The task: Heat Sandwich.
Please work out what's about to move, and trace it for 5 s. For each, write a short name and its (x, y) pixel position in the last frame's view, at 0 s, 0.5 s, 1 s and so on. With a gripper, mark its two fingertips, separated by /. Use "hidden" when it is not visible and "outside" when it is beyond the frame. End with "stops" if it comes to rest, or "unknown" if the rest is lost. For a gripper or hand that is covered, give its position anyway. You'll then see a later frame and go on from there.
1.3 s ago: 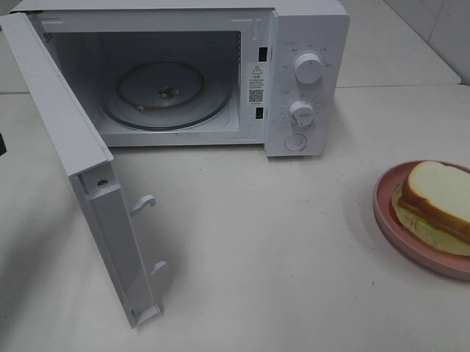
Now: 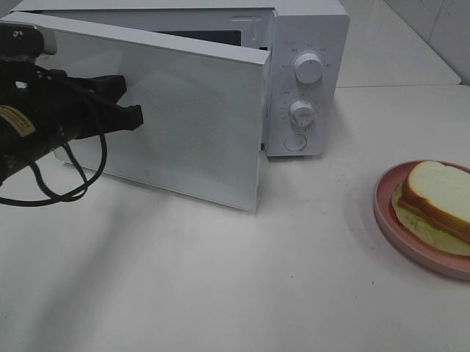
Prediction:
white microwave door: (142, 116) (146, 101) (148, 93) (149, 89) stops
black robot gripper: (140, 116)/(123, 85) (186, 95)/(159, 68) (221, 82)/(190, 57) (249, 80)/(218, 56) (258, 99)/(232, 74) (255, 132)/(237, 105) (251, 164)/(242, 136) (154, 181)/(143, 138) (57, 198)/(44, 139) outside outside

